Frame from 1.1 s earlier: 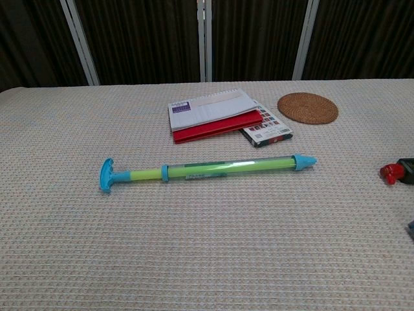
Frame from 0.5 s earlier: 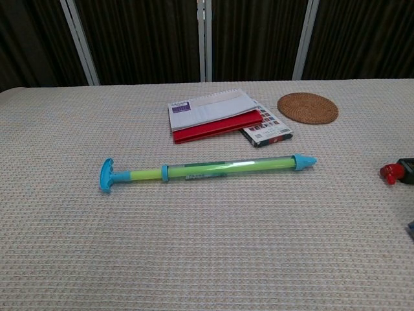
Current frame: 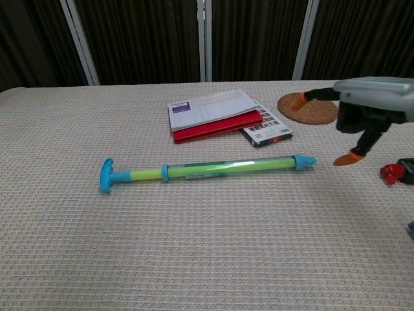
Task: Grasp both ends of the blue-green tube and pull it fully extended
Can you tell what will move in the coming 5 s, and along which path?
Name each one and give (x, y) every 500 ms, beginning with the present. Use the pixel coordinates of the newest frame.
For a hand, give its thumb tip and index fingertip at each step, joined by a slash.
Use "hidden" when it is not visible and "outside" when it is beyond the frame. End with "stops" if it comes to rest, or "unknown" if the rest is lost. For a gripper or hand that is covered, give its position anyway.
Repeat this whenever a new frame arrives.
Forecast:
blue-green water pump tube: (208, 169) (208, 169) (208, 169) (211, 172) (224, 177) (233, 180) (233, 181) (230, 181) (230, 181) (230, 174) (232, 161)
left robot hand: outside outside outside outside (49, 187)/(74, 130) (117, 182)/(130, 160) (136, 187)/(146, 170) (140, 186)/(149, 176) (138, 191)/(145, 179) (134, 184)/(138, 172) (116, 176)/(119, 165)
right robot hand: (334, 163)/(293, 110) (278, 166)/(260, 144) (272, 172)/(259, 156) (276, 173)/(268, 163) (289, 182)/(281, 171) (297, 185)/(290, 173) (297, 186)/(289, 174) (293, 185)/(286, 173) (294, 184)/(286, 172) (297, 178)/(290, 166) (317, 160)/(310, 149)

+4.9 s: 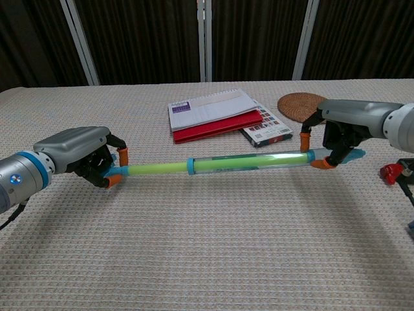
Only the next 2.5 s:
blue-green water pump tube: (232, 163) (232, 153) (230, 146) (221, 152) (208, 164) (206, 165)
left robot hand: (121, 177)/(124, 166) (97, 173)/(99, 162) (74, 169)/(76, 158) (61, 174)/(70, 144) (36, 172)/(51, 106) (4, 154)/(14, 76)
right robot hand: (311, 164)/(304, 152) (341, 147)/(333, 136) (366, 135)/(357, 125) (376, 137)/(360, 107) (394, 133)/(373, 70) (413, 111)/(402, 45)

